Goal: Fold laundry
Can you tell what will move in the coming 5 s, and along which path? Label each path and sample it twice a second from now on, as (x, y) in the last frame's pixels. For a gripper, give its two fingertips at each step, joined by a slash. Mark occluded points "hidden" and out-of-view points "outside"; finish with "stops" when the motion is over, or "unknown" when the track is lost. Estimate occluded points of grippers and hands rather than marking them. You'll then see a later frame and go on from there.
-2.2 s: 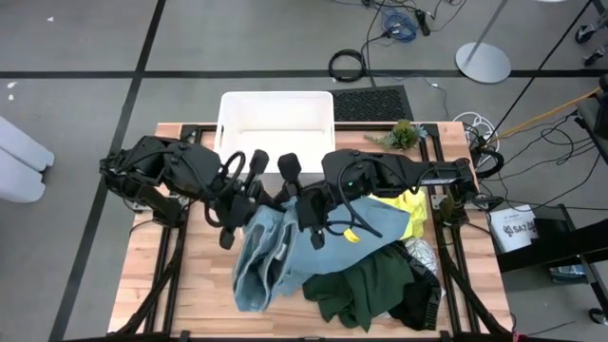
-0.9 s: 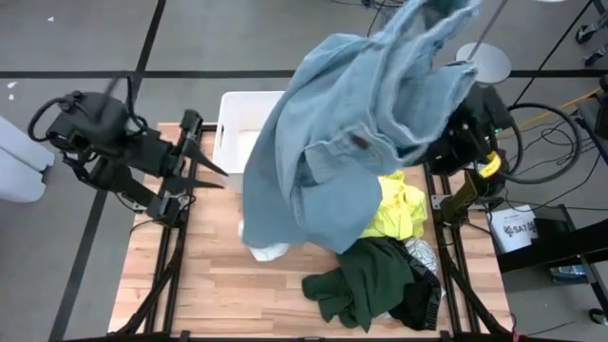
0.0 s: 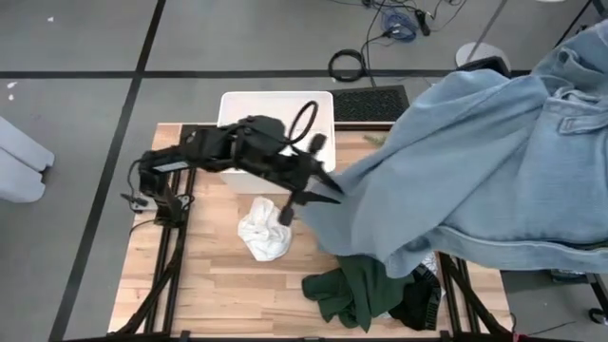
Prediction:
light blue jeans: (480, 171) (432, 143) (385, 152) (365, 160) (359, 190) (357, 212) (354, 234) (351, 256) (335, 213) (318, 169) (309, 140)
white cloth: (264, 230) (264, 230) (264, 230) (264, 230) (264, 230) (260, 229) (255, 228) (251, 227) stops
robot's left gripper: (347, 189)/(342, 199) (378, 222)/(372, 230) (401, 241)/(398, 249) (345, 222)/(343, 229) (297, 244)/(294, 251) (253, 227)/(252, 237) (239, 244)/(238, 255) (235, 173)/(239, 184) (306, 147)/(307, 158) (276, 191)/(275, 202) (313, 245)/(314, 256)
robot's right gripper: (528, 102)/(523, 93) (432, 79)/(432, 74) (387, 94)/(389, 90) (378, 95)/(380, 91) (359, 138)/(361, 135) (324, 180)/(325, 176) (311, 160)/(311, 154) (338, 233)/(335, 227) (360, 236)/(357, 230) (321, 106)/(323, 101) (314, 63)/(317, 59)

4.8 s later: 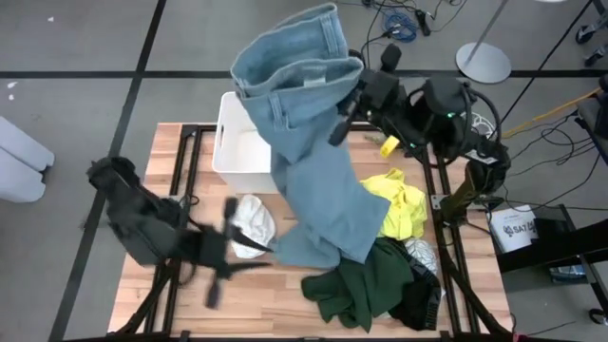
light blue jeans: (310, 143) (312, 143) (335, 166) (391, 204) (411, 229) (389, 245) (399, 261) (375, 282) (361, 299) (355, 301) (344, 294)
white cloth: (250, 227) (248, 226) (245, 226) (235, 228) (229, 229) stops
robot's left gripper: (283, 250)/(281, 262) (340, 244)/(343, 254) (333, 205)/(336, 207) (279, 159)/(280, 159) (265, 149)/(266, 150) (294, 181)/(294, 181) (289, 160)/(289, 161) (299, 202)/(300, 203) (304, 273)/(304, 273) (264, 331)/(263, 331) (291, 257)/(291, 258)
robot's right gripper: (318, 71)/(321, 67) (312, 78)/(315, 74) (330, 126)/(332, 121) (432, 186)/(434, 177) (455, 188)/(456, 180) (419, 224)/(419, 216) (449, 275)/(448, 265) (399, 313)/(396, 305) (387, 317)/(386, 309) (369, 310)/(368, 303) (369, 309)/(367, 301)

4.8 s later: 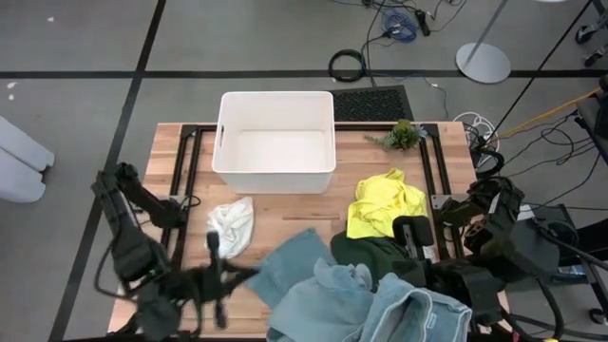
light blue jeans: (351, 302) (333, 281) (314, 259) (299, 243) (292, 239) (264, 211) (267, 231) (271, 251) (291, 259) (304, 266) (297, 263)
robot's left gripper: (266, 264)/(266, 265) (312, 309)/(312, 310) (328, 323)/(328, 323) (293, 278)/(293, 279) (241, 225)/(241, 226) (238, 221)/(238, 221) (241, 226)/(241, 226) (253, 206)/(253, 206) (317, 271)/(317, 272) (312, 287)/(312, 288) (255, 233)/(255, 233)
robot's right gripper: (368, 309)/(367, 302) (360, 293)/(359, 286) (316, 220)/(318, 215) (313, 210)/(314, 205) (294, 188)/(295, 184) (277, 199)/(277, 194) (295, 223)/(296, 219) (285, 226)/(285, 221) (318, 241)/(319, 237) (328, 242)/(329, 239) (320, 242)/(321, 239)

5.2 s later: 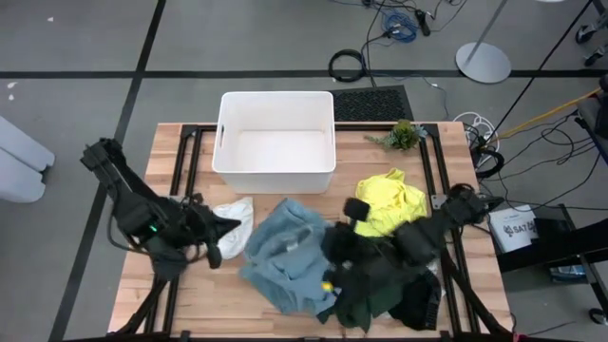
light blue jeans: (293, 258) (300, 267) (297, 272) stops
robot's left gripper: (242, 221)/(242, 222) (239, 222)/(239, 223) (236, 227)/(236, 228) (235, 223)/(235, 223) (252, 234)/(252, 234) (273, 241)/(273, 242) (300, 226)/(300, 226) (310, 211)/(306, 224) (308, 221)/(301, 237) (307, 236)/(300, 254) (314, 231)/(308, 249)
robot's right gripper: (313, 231)/(314, 228) (287, 239)/(288, 236) (280, 242)/(281, 238) (277, 232)/(278, 215) (320, 213)/(325, 194) (335, 217)/(344, 200) (345, 226)/(354, 209) (347, 228)/(356, 211) (348, 232)/(355, 215) (345, 236)/(352, 218) (346, 244)/(351, 226)

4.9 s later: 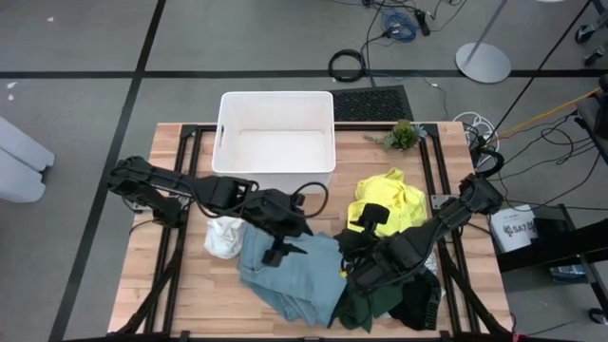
robot's left gripper: (314, 233)/(307, 251) (312, 236)/(308, 253) (307, 246)/(301, 264) (304, 231)/(296, 245) (295, 219)/(288, 230) (298, 221)/(290, 231) (296, 227)/(288, 237) (295, 225)/(291, 231) (290, 227)/(289, 227) (285, 220)/(285, 220) (278, 213)/(278, 213)
robot's right gripper: (345, 241)/(351, 224) (343, 254)/(348, 236) (346, 265)/(350, 246) (353, 278)/(356, 258) (352, 276)/(355, 256) stops

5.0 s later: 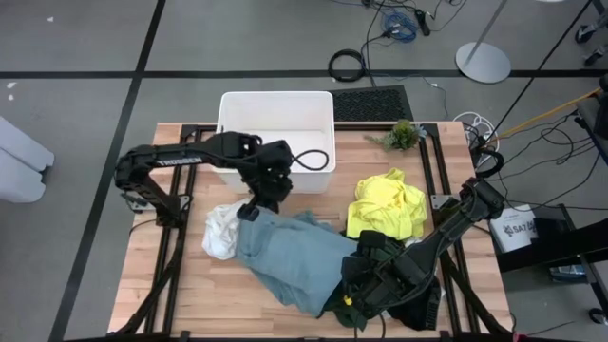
light blue jeans: (295, 259) (295, 259) (295, 259) (294, 260) (290, 264) (289, 265) (289, 261) (287, 258) (291, 235) (298, 176) (295, 119)
robot's left gripper: (278, 213)/(278, 213) (292, 207)/(286, 216) (305, 208)/(295, 225) (305, 221)/(292, 234) (292, 233)/(281, 245) (292, 235)/(288, 239) (292, 230)/(291, 231) (285, 227)/(284, 228) (282, 217)/(281, 218) (272, 171)/(271, 172) (269, 81)/(269, 83)

